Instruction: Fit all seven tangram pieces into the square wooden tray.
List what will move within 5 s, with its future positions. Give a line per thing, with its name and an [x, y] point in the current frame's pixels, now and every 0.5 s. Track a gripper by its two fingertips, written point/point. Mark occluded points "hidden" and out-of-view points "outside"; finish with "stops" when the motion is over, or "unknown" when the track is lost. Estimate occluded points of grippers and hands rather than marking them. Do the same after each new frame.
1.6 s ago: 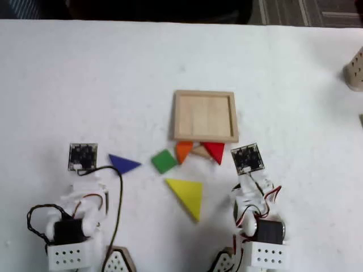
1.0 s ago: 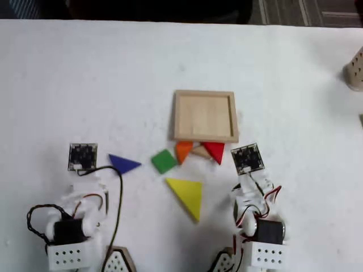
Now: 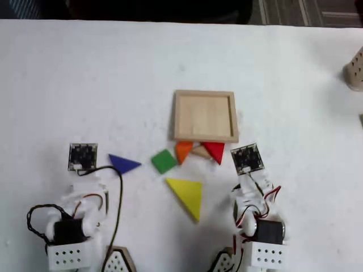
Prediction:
square wooden tray: [206, 116] [206, 116] [206, 116] [206, 116] [206, 116] [206, 116] [206, 116] [206, 116] [206, 116] [201, 114] [176, 109]
left gripper: [88, 192]/[95, 192] [87, 190]/[94, 190] [85, 188]/[93, 188] [88, 169]/[106, 167] [78, 154]/[103, 148] [47, 152]/[70, 140] [42, 150]/[67, 137] [62, 148]/[91, 140] [84, 150]/[116, 144] [84, 152]/[116, 146] [81, 152]/[113, 145]
right gripper: [251, 193]/[244, 194] [252, 193]/[245, 195] [253, 194]/[246, 195] [258, 194]/[250, 196] [247, 189]/[239, 191] [212, 175]/[204, 180] [169, 174]/[162, 181] [190, 147]/[180, 153] [235, 118]/[221, 121] [234, 114]/[220, 115] [210, 109]/[197, 110]

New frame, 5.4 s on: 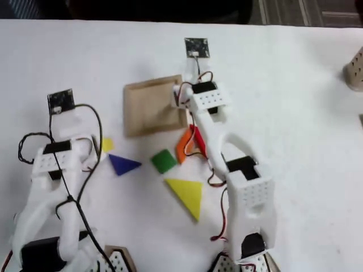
square wooden tray: [155, 105] [151, 118] [155, 144] [157, 147] [157, 147] [157, 147] [157, 147] [156, 144] [156, 140] stops
dark blue triangle: [123, 164] [123, 164] [125, 182] [126, 187] [127, 187] [128, 187] [129, 187] [130, 183] [129, 181] [127, 186] [128, 187]
green square: [164, 162] [164, 162] [166, 184] [166, 187] stops
large yellow triangle: [188, 194] [188, 194] [189, 202] stops
orange parallelogram: [185, 146] [188, 148] [197, 161] stops
left gripper: [79, 152]/[111, 144] [79, 152]/[111, 144] [79, 152]/[111, 144] [88, 160]/[119, 161] [97, 166]/[123, 176] [107, 171]/[125, 190] [116, 176]/[128, 204] [117, 175]/[131, 203] [115, 173]/[129, 199] [119, 173]/[139, 197] [123, 172]/[145, 188]
right gripper: [190, 104]/[178, 105] [189, 116]/[177, 118] [194, 139]/[182, 142] [198, 140]/[184, 143] [199, 140]/[186, 143] stops

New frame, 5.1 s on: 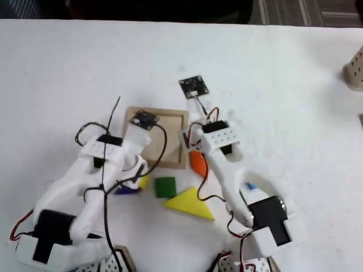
dark blue triangle: [128, 186] hidden hidden hidden [113, 185] hidden hidden hidden hidden hidden hidden
left gripper: [123, 172]/[146, 185] [114, 178]/[134, 197] [105, 183]/[121, 209] [104, 184]/[119, 209] [103, 185]/[116, 209] [103, 177]/[117, 197] [104, 169]/[118, 184] [110, 158]/[125, 169] [141, 138]/[157, 145] [146, 133]/[162, 139] [145, 131]/[160, 137]
right gripper: [202, 139]/[188, 143] [202, 139]/[188, 143] [202, 139]/[188, 143] [202, 139]/[188, 143] [202, 139]/[188, 143] [202, 139]/[188, 143] [202, 139]/[188, 143] [206, 138]/[193, 141] [228, 133]/[215, 135] [233, 131]/[220, 133] [233, 131]/[220, 133]

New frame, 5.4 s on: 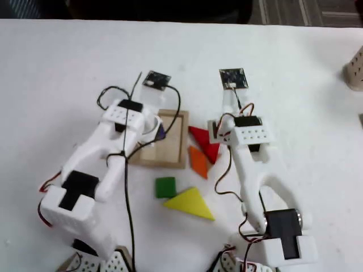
dark blue triangle: [156, 131] hidden hidden [172, 121] hidden [179, 120] stops
left gripper: [145, 130]/[158, 136] [158, 135]/[170, 143] [159, 130]/[171, 137] [160, 125]/[172, 131] [167, 123]/[178, 131] [153, 119]/[164, 125] [130, 117]/[139, 120] [117, 117]/[126, 120] stops
right gripper: [233, 131]/[220, 133] [233, 131]/[220, 133] [233, 131]/[220, 133] [233, 131]/[220, 133] [233, 131]/[220, 133] [233, 131]/[220, 133] [223, 141]/[210, 144] [209, 154]/[195, 159] [205, 158]/[191, 162] [211, 156]/[196, 161] [211, 161]/[195, 167]

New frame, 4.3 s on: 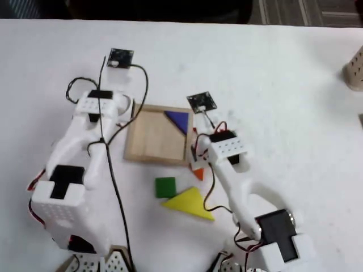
orange parallelogram: [198, 163] [198, 160] [198, 157] [200, 155] [202, 154] [202, 153] [202, 152] [204, 151] [202, 145] [186, 139] [162, 134]
large red triangle: [210, 142] [213, 141] [216, 141] [217, 141] [217, 141] [217, 141] [217, 141] [218, 139] hidden hidden [218, 139]
left gripper: [117, 117]/[126, 120] [117, 117]/[126, 120] [117, 117]/[126, 120] [117, 117]/[126, 120] [117, 117]/[126, 120] [117, 117]/[126, 120] [117, 117]/[126, 120] [117, 117]/[126, 120] [112, 117]/[121, 119] [106, 117]/[115, 118] [101, 116]/[110, 117]
right gripper: [210, 154]/[197, 159] [211, 159]/[196, 164] [211, 164]/[195, 170] [213, 164]/[196, 169] [212, 161]/[196, 166] [211, 158]/[195, 163] [210, 154]/[195, 159] [212, 151]/[198, 155] [212, 145]/[198, 149] [194, 137]/[181, 143] [166, 129]/[155, 137]

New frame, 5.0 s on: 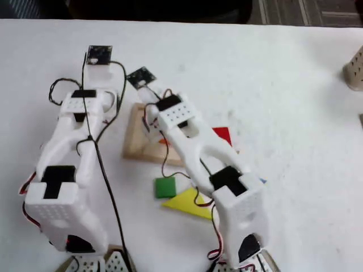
orange parallelogram: [162, 134] [162, 134] [162, 134] [162, 134] hidden hidden [160, 128] [163, 133] [169, 141] [171, 142] hidden
left gripper: [101, 116]/[110, 117] [111, 116]/[120, 118] [142, 140]/[149, 144] [164, 145]/[170, 151] [164, 140]/[170, 146] [148, 132]/[155, 136] [137, 125]/[145, 128] [144, 129]/[151, 132] [151, 141]/[158, 145] [157, 145]/[164, 149] [163, 148]/[170, 153]
right gripper: [166, 129]/[155, 137] [197, 118]/[181, 126] [221, 122]/[207, 126] [238, 124]/[226, 125] [234, 124]/[222, 126] stops

